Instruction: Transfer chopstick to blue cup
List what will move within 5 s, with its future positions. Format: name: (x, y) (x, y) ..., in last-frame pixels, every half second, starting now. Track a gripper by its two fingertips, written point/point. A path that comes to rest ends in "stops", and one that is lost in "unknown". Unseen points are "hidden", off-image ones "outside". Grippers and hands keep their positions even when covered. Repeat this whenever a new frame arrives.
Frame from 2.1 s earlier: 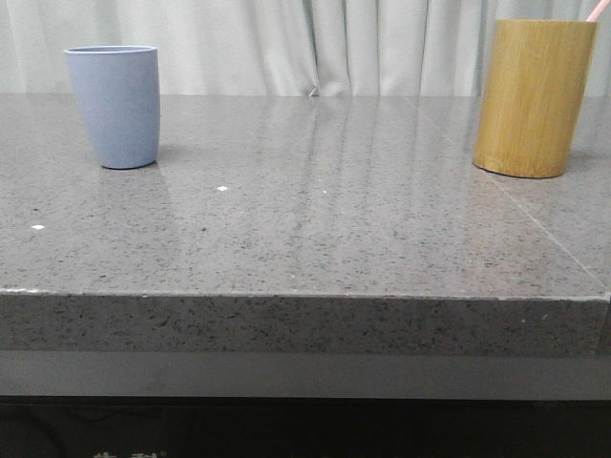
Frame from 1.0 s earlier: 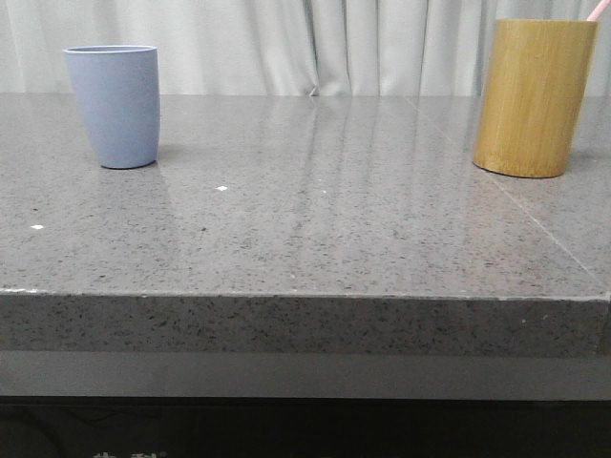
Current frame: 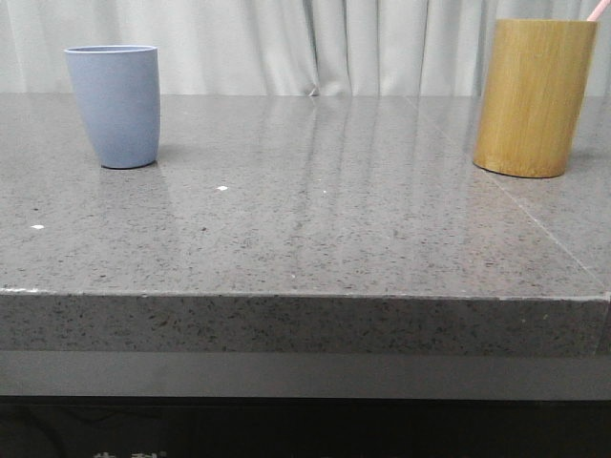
blue cup: (117, 106) (117, 106) (117, 106) (118, 106) (124, 105) (131, 105) (142, 103) (214, 103) (280, 104) (344, 106) (344, 106)
black gripper: outside outside outside outside outside outside (98, 72)/(118, 72) (172, 73)/(193, 72) (240, 76)/(262, 75) (305, 77)/(328, 76) (293, 37)/(337, 38)

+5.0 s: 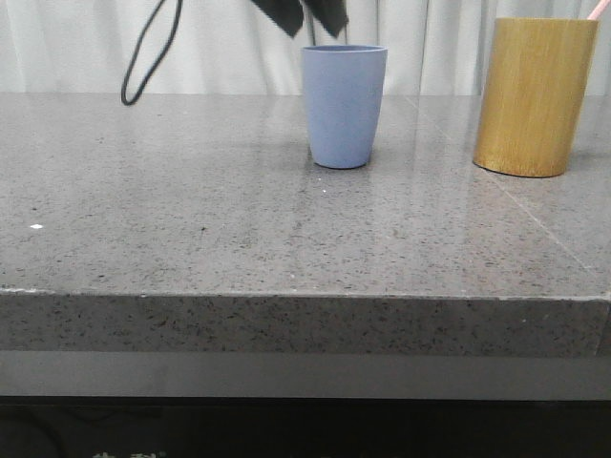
pink chopstick: (571, 52) (571, 52) (571, 52) (571, 52) (568, 44) (560, 25) (556, 12) hidden (341, 25) (375, 50) (375, 50)

